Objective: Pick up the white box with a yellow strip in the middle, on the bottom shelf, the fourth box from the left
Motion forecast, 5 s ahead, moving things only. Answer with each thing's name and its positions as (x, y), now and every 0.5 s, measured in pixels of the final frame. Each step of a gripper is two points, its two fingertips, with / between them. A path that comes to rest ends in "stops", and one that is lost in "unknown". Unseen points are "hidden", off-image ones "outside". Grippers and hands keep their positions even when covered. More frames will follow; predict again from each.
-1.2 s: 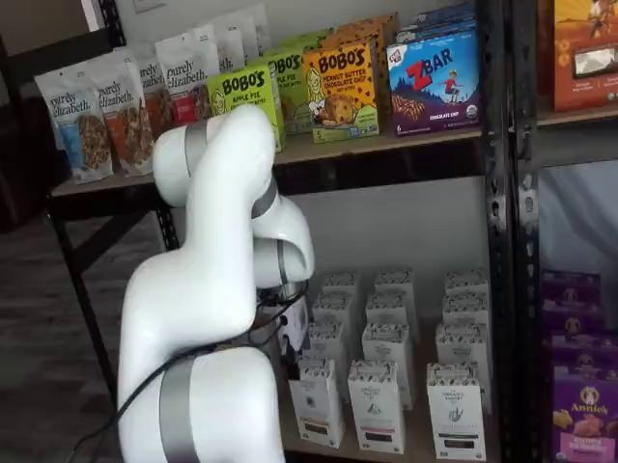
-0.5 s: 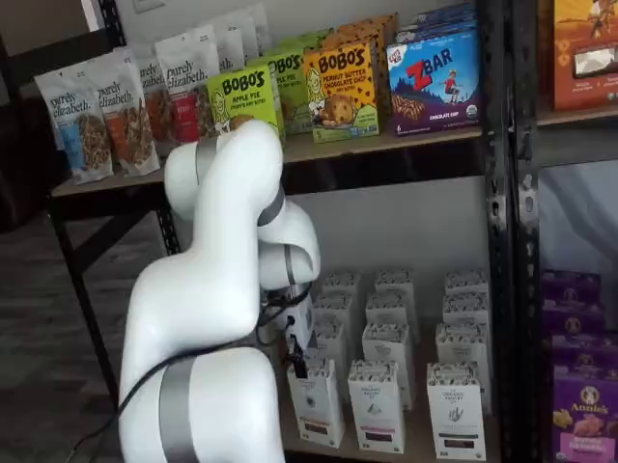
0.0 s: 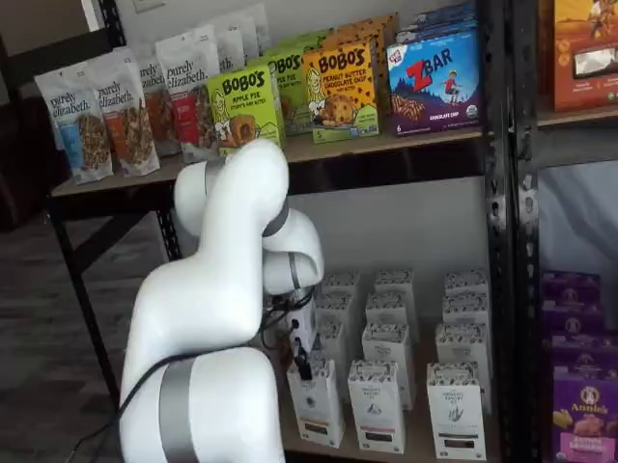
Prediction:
white box with yellow strip: (316, 403) (316, 403) (316, 403) (316, 403) (315, 403) (315, 403) (314, 406) (310, 410) (305, 409) (301, 404) (299, 389)
gripper: (306, 369)/(314, 342) (310, 376)/(317, 349) (312, 382)/(320, 355) (312, 382)/(319, 360) (313, 383)/(319, 362) (313, 381)/(317, 367) (312, 384)/(316, 369) (307, 388)/(311, 372) (302, 387)/(306, 370) (297, 382)/(302, 365) (294, 365)/(299, 348)

